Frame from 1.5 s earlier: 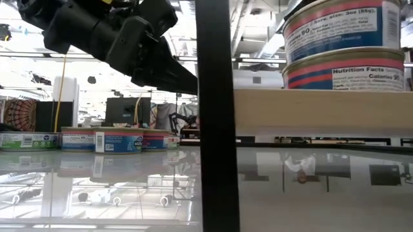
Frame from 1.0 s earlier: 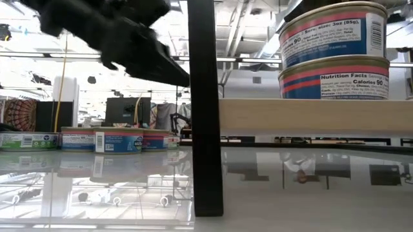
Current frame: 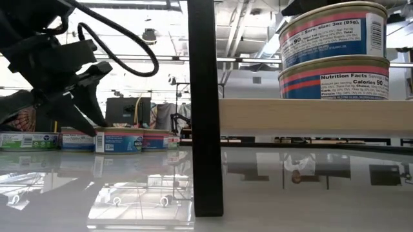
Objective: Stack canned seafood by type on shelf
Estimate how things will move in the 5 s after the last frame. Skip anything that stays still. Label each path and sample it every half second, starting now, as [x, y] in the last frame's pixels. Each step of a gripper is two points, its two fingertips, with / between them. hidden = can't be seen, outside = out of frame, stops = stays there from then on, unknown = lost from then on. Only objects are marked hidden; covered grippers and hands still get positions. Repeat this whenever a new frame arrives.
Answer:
blue and pink salmon can: [119, 140] [113, 141] [108, 141] [105, 141] [100, 137] [93, 128] [96, 128] [99, 129] [103, 122] [114, 88] [125, 54]
robot's left gripper: [104, 127]/[96, 133] [92, 135]/[92, 135] [85, 131]/[85, 131] [76, 136]/[76, 136] [58, 151]/[58, 151] [61, 141]/[61, 141] [48, 132]/[40, 130] [66, 134]/[66, 130] [89, 130]/[108, 134] [113, 123]/[122, 128] [127, 64]/[130, 69]
robot's right gripper: [282, 22]/[286, 34] [282, 22]/[286, 34] [282, 22]/[286, 35] [282, 22]/[286, 35] [282, 22]/[286, 35] [282, 22]/[286, 35] [277, 23]/[281, 34] [260, 38]/[267, 44] [261, 34]/[267, 40] [261, 37]/[267, 42] [262, 38]/[264, 43]

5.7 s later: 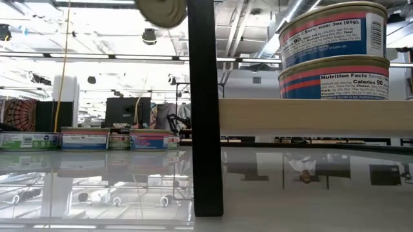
blue and pink salmon can: [162, 2] hidden hidden hidden hidden [314, 0] [310, 3] [301, 4] [299, 5] [306, 11] [310, 12]
robot's left gripper: outside outside outside outside outside outside outside/[306, 12] outside/[289, 23] outside/[286, 28] outside/[287, 40] outside/[290, 47]
robot's right gripper: outside outside outside outside outside outside/[293, 1] outside/[300, 5] outside/[302, 8] [298, 0]/[301, 12] [299, 2]/[301, 13] [299, 4]/[302, 15]

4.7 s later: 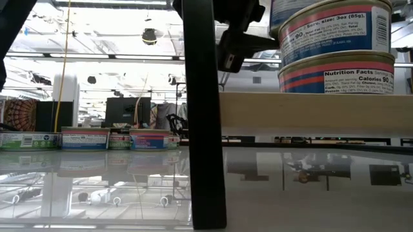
blue and pink salmon can: [308, 14] [311, 10] [326, 2] stops
robot's left gripper: [312, 0]/[288, 48] outside/[294, 42] outside/[288, 45] outside/[288, 14] [237, 16]/[230, 27] [150, 71]/[144, 77] [109, 99]/[103, 106] [104, 103]/[100, 109] [95, 102]/[89, 109] [34, 114]/[27, 127] [17, 132]/[11, 143]
robot's right gripper: [299, 2]/[301, 13] [299, 4]/[302, 15] [299, 4]/[302, 15] [299, 4]/[302, 15] [297, 12]/[301, 20] [290, 20]/[296, 26] [269, 6]/[275, 14] [247, 13]/[253, 22] [245, 9]/[250, 20] [245, 21]/[250, 29] [245, 16]/[249, 25]

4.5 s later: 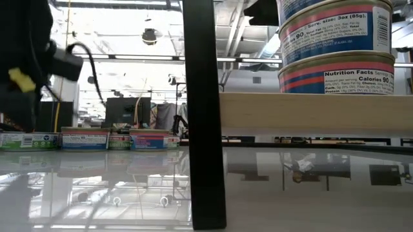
green tuna can: [29, 141] [30, 141] [31, 141] [31, 141] [31, 141] [31, 141] [18, 130] [13, 126] [17, 126] [16, 126] [66, 110]
robot's left gripper: [34, 114]/[27, 127] [17, 132]/[11, 143] [4, 148]/[1, 151] [26, 124]/[26, 125] [23, 124]/[16, 134] [19, 138]/[18, 139] [6, 144]/[6, 144] [39, 98]/[37, 99] [53, 100]/[41, 107] [15, 122]/[3, 125] [77, 109]/[75, 106]
robot's right gripper: [245, 21]/[250, 29] [245, 16]/[249, 25] [244, 14]/[249, 24] [245, 14]/[249, 24] [245, 15]/[249, 24] [245, 15]/[249, 24] [245, 13]/[248, 23] [244, 11]/[248, 22] [245, 16]/[249, 25] [246, 18]/[249, 27] [249, 25]/[251, 33]

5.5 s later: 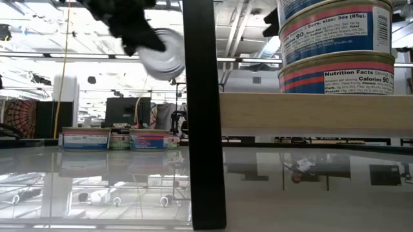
green tuna can: [163, 54] [190, 35] [217, 17] hidden hidden hidden hidden hidden hidden hidden [412, 62]
robot's left gripper: [166, 55]/[166, 49] [217, 29]/[218, 21] [227, 15]/[228, 6] [228, 5]/outside [227, 13]/outside [188, 4]/outside [170, 11]/[169, 2] [170, 15]/[169, 6] [169, 23]/[169, 16] [169, 30]/[169, 26] [168, 33]/[167, 29]
robot's right gripper: [264, 30]/[263, 42] [271, 16]/[267, 33] [252, 18]/[249, 34] [236, 0]/[233, 18] [236, 7]/[234, 16] outside/[281, 4] outside/[375, 15] outside outside outside outside

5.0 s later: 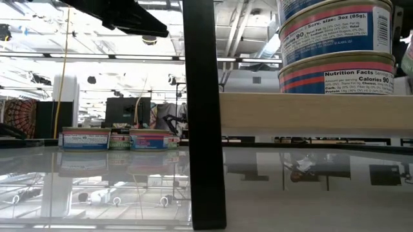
green tuna can: [412, 62] [412, 76] [412, 82] stops
blue and pink salmon can: [85, 139] [85, 139] [85, 139] [85, 139] [86, 139] [89, 139] [87, 135] [83, 128] stops
robot's left gripper: [168, 33]/[167, 29] [167, 36]/[163, 34] [141, 76]/[136, 80] [95, 103]/[88, 109] [85, 126]/[74, 138] [81, 139]/[72, 150] [64, 142]/[64, 142] [54, 129]/[54, 129] [57, 94]/[51, 93] [106, 73]/[92, 71] [115, 71]/[97, 78]
robot's right gripper: outside outside [330, 79]/[327, 96] [248, 59]/[251, 70] [224, 35]/[224, 49] [222, 35]/[221, 49] [222, 37]/[222, 50] [222, 36]/[222, 50] [223, 37]/[222, 51] [224, 40]/[223, 53] [222, 36]/[222, 49]

